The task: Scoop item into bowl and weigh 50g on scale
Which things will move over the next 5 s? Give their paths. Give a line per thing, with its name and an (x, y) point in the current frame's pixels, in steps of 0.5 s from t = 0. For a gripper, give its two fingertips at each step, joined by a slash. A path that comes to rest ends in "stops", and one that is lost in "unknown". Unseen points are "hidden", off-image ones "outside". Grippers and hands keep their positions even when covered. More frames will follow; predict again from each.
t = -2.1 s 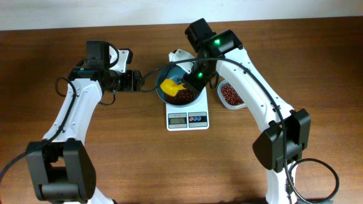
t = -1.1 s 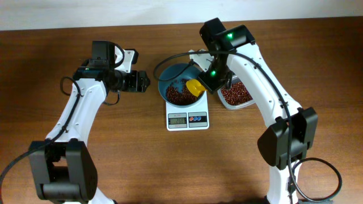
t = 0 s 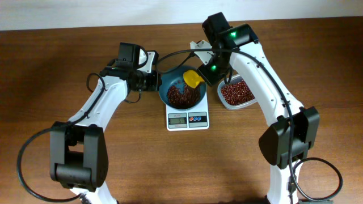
yellow measuring scoop: (197, 78) (198, 78) (187, 78) (184, 82) (183, 87) (183, 90) (186, 86) (189, 80) (191, 76) stops
blue bowl: (182, 87) (183, 87) (184, 87) (184, 87) (184, 87) (184, 87) (184, 86) (188, 86) stops
robot's left gripper: (164, 81)/(165, 81) (166, 81)/(166, 81) (167, 80)/(167, 80) (166, 80)/(166, 80) (166, 80)/(166, 80) (166, 80)/(166, 80) (166, 80)/(166, 80) (163, 80)/(173, 81) (163, 77)/(171, 78) (160, 75)/(170, 76) (162, 76)/(172, 78)
robot's right gripper: (210, 78)/(210, 78) (210, 78)/(210, 78) (199, 77)/(199, 76) (202, 77)/(202, 77) (199, 85)/(199, 85) (194, 92)/(194, 91) (200, 85)/(200, 85) (210, 77)/(210, 76) stops

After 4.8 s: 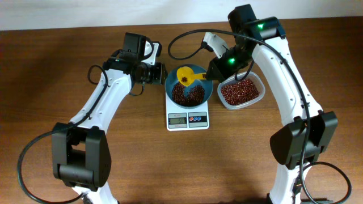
yellow measuring scoop: (191, 76) (191, 76) (191, 75) (190, 74) (190, 73) (191, 71) (196, 70) (199, 71) (200, 75) (201, 79) (200, 79)
robot's left gripper: (161, 72)/(171, 74) (164, 78)/(175, 81) (161, 80)/(172, 83) (159, 80)/(170, 84) (152, 64)/(176, 74) (124, 57)/(151, 65) stops
robot's right gripper: (209, 76)/(209, 76) (209, 75)/(209, 75) (209, 75)/(209, 75) (209, 75)/(209, 75) (209, 73)/(210, 73) (210, 73)/(210, 72) (215, 71)/(215, 71) (217, 73)/(217, 73) (216, 79)/(216, 79) stops

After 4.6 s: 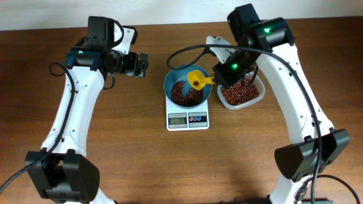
yellow measuring scoop: (201, 80) (199, 79) (197, 78) (195, 77) (195, 74) (196, 72) (197, 72) (194, 71) (193, 71) (195, 70) (198, 70)
robot's right gripper: (217, 81)/(217, 81) (215, 80)/(215, 80) (214, 77)/(214, 77) (211, 78)/(211, 78) (210, 76)/(210, 76) (210, 76)/(210, 75) (209, 76)/(210, 76) (212, 74)/(212, 74) (211, 72)/(211, 72) (210, 73)/(210, 73) (208, 73)/(208, 73)

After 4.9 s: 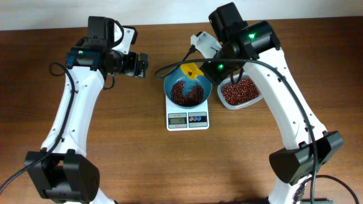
yellow measuring scoop: (195, 70) (212, 70) (229, 69) (246, 68) (250, 75) (254, 82) (258, 88) (270, 90) (276, 112) (278, 132) (272, 126)
robot's right gripper: (209, 73)/(209, 73) (214, 72)/(214, 72) (217, 69)/(218, 69) (259, 73)/(260, 73) (272, 81)/(273, 81) (261, 79)/(261, 78) (241, 93)/(269, 84) (249, 93)/(277, 89) (267, 113)/(288, 124) (282, 131)/(308, 148) (272, 118)/(297, 131)

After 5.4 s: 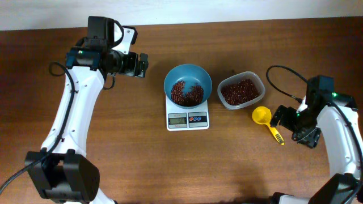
robot's left gripper: (124, 57)/(151, 65) (124, 57)/(151, 65) (124, 57)/(151, 65) (146, 65)/(172, 78) (148, 100)/(176, 109) (145, 108)/(173, 116) (143, 111)/(171, 119) (109, 138)/(137, 141) (81, 139)/(110, 130) (76, 139)/(106, 130) (76, 139)/(106, 130)
robot's right gripper: (273, 123)/(298, 139) (269, 102)/(294, 113) (269, 100)/(295, 110) stops

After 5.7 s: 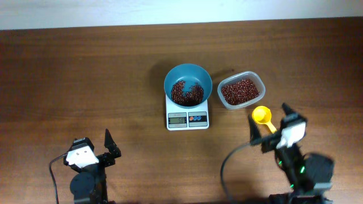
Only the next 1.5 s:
robot's right gripper: (248, 116)/(280, 105) (244, 128)/(272, 119) stops

